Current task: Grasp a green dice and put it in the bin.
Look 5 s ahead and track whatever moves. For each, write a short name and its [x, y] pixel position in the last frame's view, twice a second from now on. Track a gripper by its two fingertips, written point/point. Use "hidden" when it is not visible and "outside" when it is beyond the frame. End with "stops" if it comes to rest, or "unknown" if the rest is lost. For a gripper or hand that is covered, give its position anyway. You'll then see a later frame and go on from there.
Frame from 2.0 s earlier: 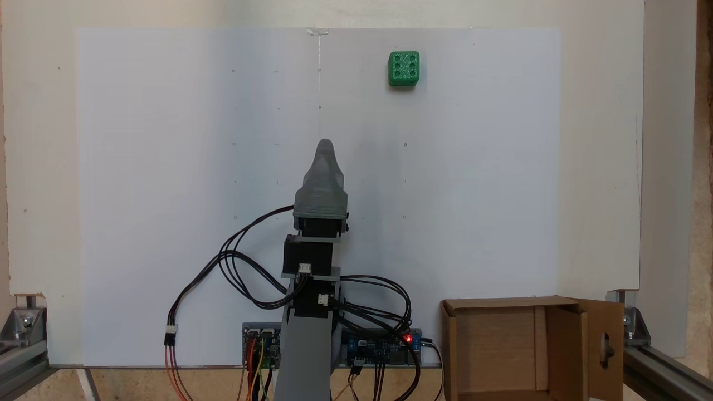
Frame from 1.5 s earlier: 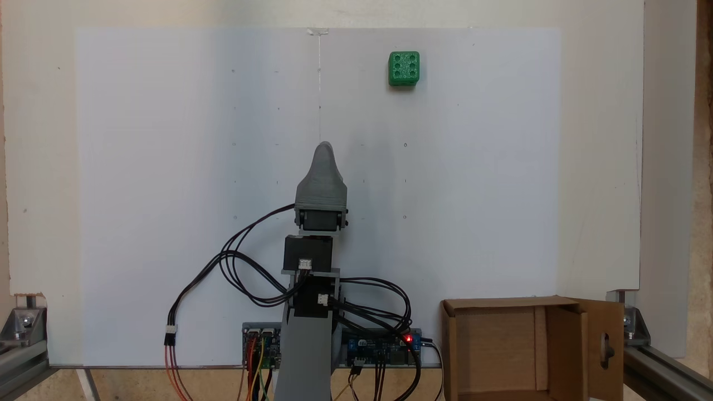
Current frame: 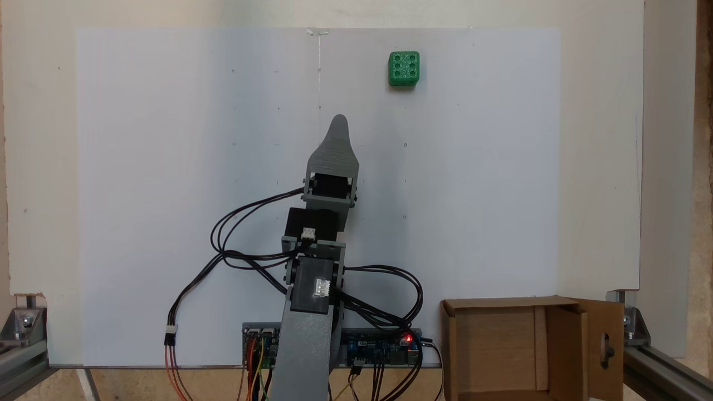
gripper: [338, 109]/[331, 138] [361, 119]/[343, 162] [407, 95]/[381, 140] [400, 72]/[392, 126] [414, 44]/[405, 98] [412, 44]/[405, 93] [412, 33]/[407, 82] [417, 29]/[411, 78] [416, 29]/[410, 76] stops

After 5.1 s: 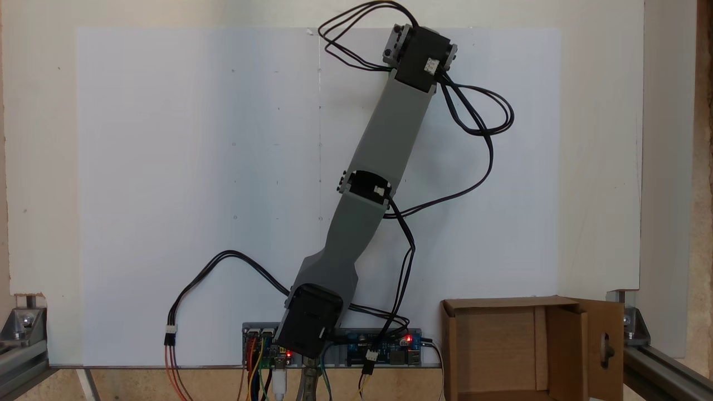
green dice: hidden hidden hidden hidden [405, 69] [407, 69] [396, 97] hidden [472, 248] [504, 318] [525, 356]
gripper: [416, 26]/[410, 72] [412, 29]/[406, 74] [412, 32]/[407, 75] [412, 36]/[407, 76] [411, 55]/[409, 76] [413, 56]/[410, 77] [401, 96]/[397, 118] [459, 144]/[447, 166] [506, 249]/[483, 260] [544, 329]/[517, 329] [562, 370]/[535, 364]

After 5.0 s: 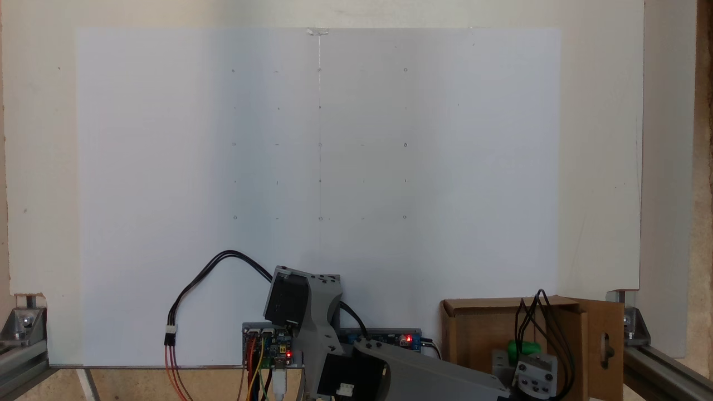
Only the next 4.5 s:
green dice: [525, 356] [519, 363] [514, 370] stops
gripper: [562, 370]/[535, 364] [592, 352]/[538, 345] [549, 123]/[500, 151] [330, 28]/[326, 76] [313, 50]/[313, 80] [313, 94]/[313, 109] [314, 134]/[314, 139] [314, 153]/[314, 151] stops

